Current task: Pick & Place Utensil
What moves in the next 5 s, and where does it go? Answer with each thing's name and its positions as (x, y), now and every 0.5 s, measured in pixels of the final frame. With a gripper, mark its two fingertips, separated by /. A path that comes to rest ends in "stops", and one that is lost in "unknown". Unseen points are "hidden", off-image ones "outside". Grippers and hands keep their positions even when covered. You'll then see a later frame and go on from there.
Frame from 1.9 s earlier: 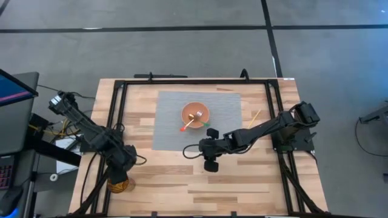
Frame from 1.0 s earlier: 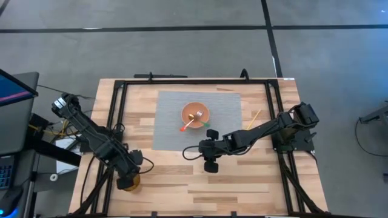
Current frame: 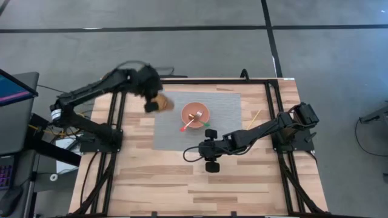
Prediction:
amber tumbler: (162, 103) (165, 99) (167, 97) (167, 102) (170, 99) stops
left gripper: (158, 100)/(161, 95) (160, 96)/(163, 91) (161, 93)/(165, 89) (162, 97)/(166, 93) (163, 94)/(169, 90) (164, 103)/(169, 99) (166, 115)/(168, 110) (167, 127)/(168, 122) stops
right gripper: (210, 150)/(210, 144) (209, 148)/(208, 142) (208, 147)/(208, 141) (209, 148)/(209, 142) (210, 150)/(209, 143) (219, 149)/(219, 142) (230, 147)/(232, 141) (242, 145)/(244, 140) (243, 144)/(245, 139) (242, 144)/(242, 138) (242, 142)/(241, 137)

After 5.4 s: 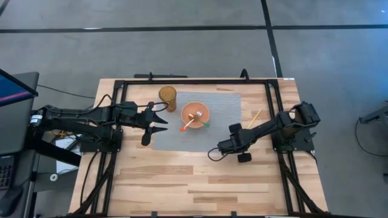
yellow straw: (252, 122) hidden hidden hidden (177, 110) (167, 97) (163, 94) (167, 93) (166, 98) stops
left gripper: (168, 129)/(169, 124) (168, 129)/(169, 124) (168, 129)/(169, 124) (166, 128)/(167, 122) (158, 121)/(159, 115) (157, 119)/(157, 113) (157, 119)/(157, 113) (157, 119)/(157, 113) (157, 119)/(157, 113) (154, 117)/(153, 111) (140, 110)/(139, 104)
right gripper: (242, 141)/(241, 136) (238, 141)/(237, 139) (225, 141)/(224, 139) (203, 134)/(203, 132) (180, 111)/(181, 109) (162, 88)/(163, 87) (159, 84)/(159, 82) (164, 85)/(165, 83) (164, 91)/(165, 89) (170, 94)/(172, 88) (197, 99)/(197, 93)

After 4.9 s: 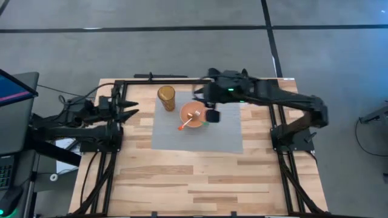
left gripper: (139, 110)/(139, 104) (140, 112)/(139, 106) (140, 114)/(140, 108) (141, 116)/(141, 110) (142, 117)/(142, 111) (144, 118)/(144, 112) (147, 120)/(147, 114) (152, 124)/(152, 118) stops
right gripper: (193, 98)/(193, 92) (213, 101)/(214, 95) (233, 103)/(234, 98) (253, 106)/(254, 101) (249, 108)/(250, 104) (245, 110)/(247, 106) (242, 112)/(244, 108) stops

